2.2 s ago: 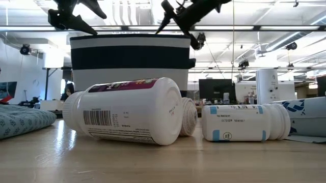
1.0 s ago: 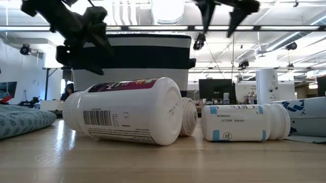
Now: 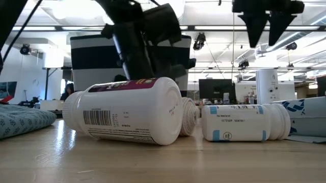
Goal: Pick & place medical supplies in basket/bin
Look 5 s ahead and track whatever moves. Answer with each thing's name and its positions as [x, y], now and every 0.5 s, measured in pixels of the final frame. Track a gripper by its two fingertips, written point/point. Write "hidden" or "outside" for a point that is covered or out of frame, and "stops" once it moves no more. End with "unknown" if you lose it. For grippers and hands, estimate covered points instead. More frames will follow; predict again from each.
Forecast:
large white pill bottle with maroon label: [124, 111] [124, 111] [124, 111] [124, 111] [124, 111] [124, 111] [121, 111] [101, 111] [64, 111] [61, 111] [74, 111]
white bandage roll: [171, 116] [171, 116] [171, 116] [171, 116] [171, 116] [171, 116] [168, 116] [158, 116] [153, 116] [127, 60] [139, 20]
white bandage roll: [174, 113] [192, 106] hidden hidden hidden hidden hidden hidden hidden hidden hidden
robot's left gripper: [146, 122]/[164, 121] [156, 108]/[164, 107] [183, 16]/[189, 12] [118, 27]/[122, 26] [109, 53]/[120, 50] [107, 21]/[116, 9] [112, 20]/[120, 2] [111, 21]/[120, 2] [83, 32]/[90, 20] [66, 53]/[75, 44] [63, 43]/[72, 27]
robot's right gripper: [253, 48]/[270, 46] [263, 50]/[279, 54] [258, 37]/[274, 45] [244, 37]/[261, 44] [226, 41]/[240, 55] [185, 65]/[199, 83] [157, 98]/[173, 112] [125, 109]/[148, 121] [125, 127]/[148, 131] [119, 77]/[127, 83] [130, 5]/[136, 9]

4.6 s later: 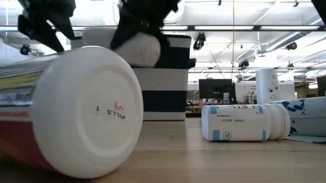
large white pill bottle with maroon label: [62, 111] [77, 111] [96, 110] [105, 110] [102, 110] [91, 111] [78, 111] [77, 111] [101, 111] [118, 111] [107, 111]
white bandage roll: [121, 46] [144, 14] hidden hidden hidden hidden hidden hidden hidden hidden hidden
robot's left gripper: [64, 51]/[72, 40] [67, 40]/[76, 23] [64, 34]/[71, 10] [67, 30]/[74, 6] [73, 32]/[59, 9] [82, 47]/[54, 37] [78, 66]/[28, 62] [81, 71]/[19, 65] [101, 113]/[45, 127] [114, 122]/[79, 133] [99, 136]/[66, 150]
robot's right gripper: [115, 52]/[122, 57] [137, 15]/[143, 19] [142, 42]/[151, 48] [138, 10]/[149, 20] outside/[182, 2] outside outside outside/[236, 1] [240, 8]/[243, 15] [238, 10]/[242, 16] [235, 12]/[239, 15]

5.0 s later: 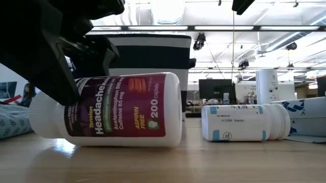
large white pill bottle with maroon label: [107, 111] [93, 111] [98, 103] [123, 64] [138, 34] [147, 23] hidden hidden hidden hidden hidden
small white pill bottle with blue marks: [246, 123] [246, 123] [246, 123] [246, 123] [246, 123] [246, 123] [246, 123] [246, 123] [246, 123] [237, 119] [184, 25]
robot's left gripper: [99, 136]/[66, 150] [82, 142]/[56, 157] [89, 120]/[68, 125] [114, 62]/[110, 63] [135, 9]/[139, 11] [130, 46]/[137, 43] [122, 42]/[128, 44] outside [89, 6]/outside [82, 8]/outside [82, 8]/outside
robot's right gripper: [235, 12]/[239, 15] [231, 12]/[236, 14] [231, 11]/[236, 14] [231, 11]/[236, 14] [231, 11]/[236, 14] [229, 4]/[236, 8] [237, 15]/[246, 18] [265, 55]/[249, 66] [233, 105]/[219, 109] [219, 140]/[219, 135] [151, 10]/[163, 19]

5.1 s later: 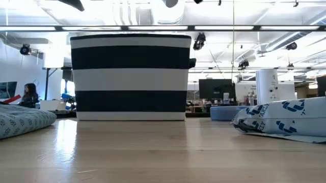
small white pill bottle with blue marks: [171, 1] [165, 26] hidden hidden hidden hidden hidden hidden hidden hidden hidden
white packet with blue logos: [293, 119] [293, 119] [293, 119] [293, 119] [293, 119] [290, 118] [283, 116] [274, 114] [270, 114] [251, 114] [202, 111]
robot's left gripper: [82, 8]/outside [84, 8]/outside [87, 6]/outside [93, 12]/[104, 2] [101, 13]/[110, 1] [112, 11]/outside [113, 20]/outside [119, 20]/outside [122, 17]/outside [125, 13]/outside [125, 17]/outside
robot's right gripper: outside/[162, 3] [151, 39]/[161, 44] [155, 39]/[167, 41] [195, 24]/[203, 28] [284, 62]/[288, 60] outside outside [312, 110]/outside [320, 103]/outside [305, 123]/[304, 111] [232, 108]/[228, 96]

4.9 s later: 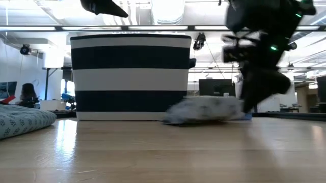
white packet with blue logos: [205, 110] [190, 113] [190, 113] [190, 113] [184, 113] [184, 113] [164, 98] [126, 111] [106, 124] [102, 122] [95, 120]
robot's left gripper: [125, 14]/outside [118, 35]/[126, 15] [113, 52]/[123, 35] [110, 57]/[121, 39] [110, 57]/[121, 39] [110, 57]/[121, 39] [109, 56]/[119, 36] [81, 58]/[87, 32] [14, 56]/outside outside/[23, 45] [59, 141]/[102, 89]
robot's right gripper: [246, 113]/[243, 101] [227, 104]/[228, 95] [210, 108]/[205, 97] [199, 116]/[199, 107] [191, 109]/[191, 106] [190, 108]/[190, 108] [169, 40]/[169, 40] [183, 31]/[183, 31] [165, 78]/[168, 86] [140, 68]/[152, 93] [135, 108]/[148, 131]

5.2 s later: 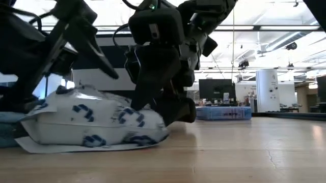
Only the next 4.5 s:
white packet with blue logos: [93, 119] [78, 112] [66, 85] hidden hidden hidden hidden hidden hidden hidden
robot's left gripper: [90, 122]/[120, 78] [106, 106]/[135, 61] [105, 104]/[133, 62] [122, 20]/outside outside outside [125, 20]/[133, 14] outside [135, 10]/outside [139, 3]/outside
robot's right gripper: [137, 107]/[149, 132] [136, 107]/[143, 130] [130, 69]/[133, 95] [136, 23]/[138, 44] outside [202, 21]/[209, 27] [219, 44]/[229, 46] [227, 87]/[238, 85] [220, 103]/[229, 102] [218, 117]/[228, 116]

